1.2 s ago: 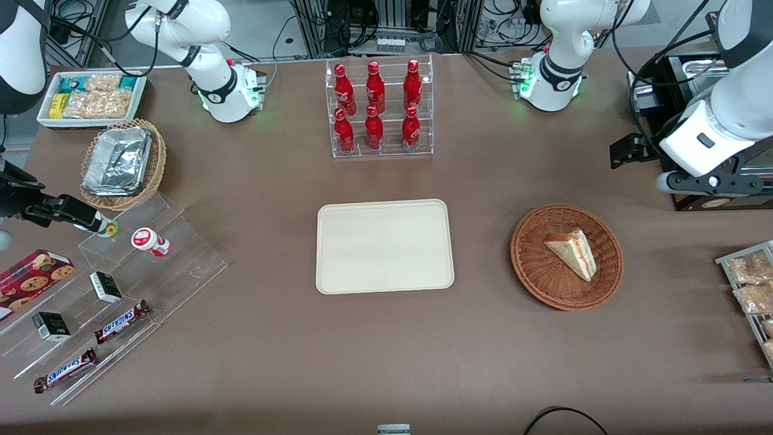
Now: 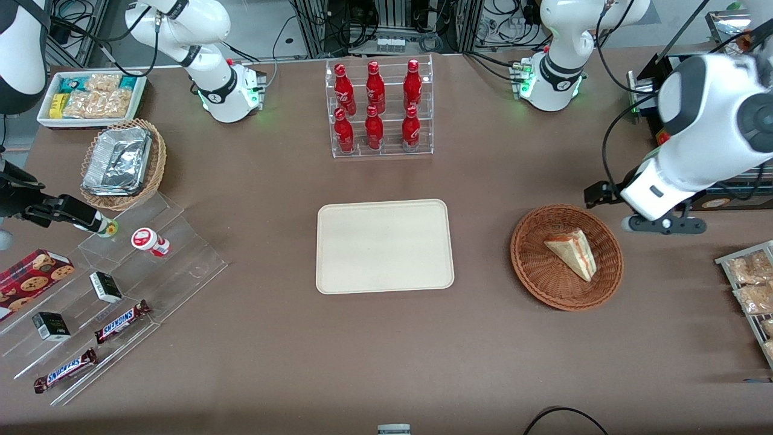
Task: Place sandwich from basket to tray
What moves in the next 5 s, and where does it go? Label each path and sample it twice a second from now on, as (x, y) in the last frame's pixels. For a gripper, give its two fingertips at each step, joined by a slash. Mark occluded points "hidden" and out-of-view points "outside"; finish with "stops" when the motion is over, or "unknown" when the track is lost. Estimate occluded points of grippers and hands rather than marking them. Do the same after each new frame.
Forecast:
triangular sandwich: (572, 254) (572, 254) (572, 254) (572, 254) (573, 254) (574, 254) (576, 255) (543, 254) (493, 252) (431, 248) (394, 247)
gripper: (589, 204)/(631, 206) (577, 226)/(613, 227) (573, 235)/(607, 228) (572, 251)/(595, 231) (566, 256)/(584, 233) (560, 254)/(578, 233) (569, 248)/(577, 241) (554, 241)/(560, 238) (490, 234)/(497, 233) (425, 232)/(431, 231) (386, 231)/(392, 230)

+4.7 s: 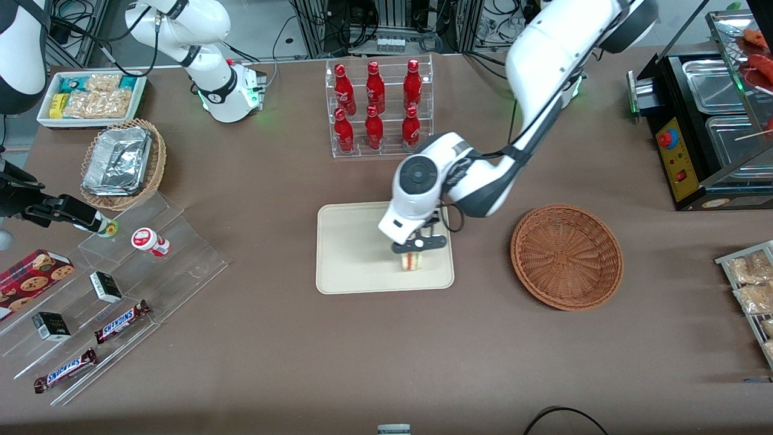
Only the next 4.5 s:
triangular sandwich: (411, 247) (385, 247) stops
gripper: (409, 230)/(415, 229) (380, 233)/(387, 232) (379, 234)/(385, 233) (383, 233)/(388, 232) (376, 236)/(396, 230) (368, 238)/(399, 230) (370, 231)/(405, 222) (404, 227)/(442, 222) (466, 221)/(507, 221) (522, 221)/(566, 221)

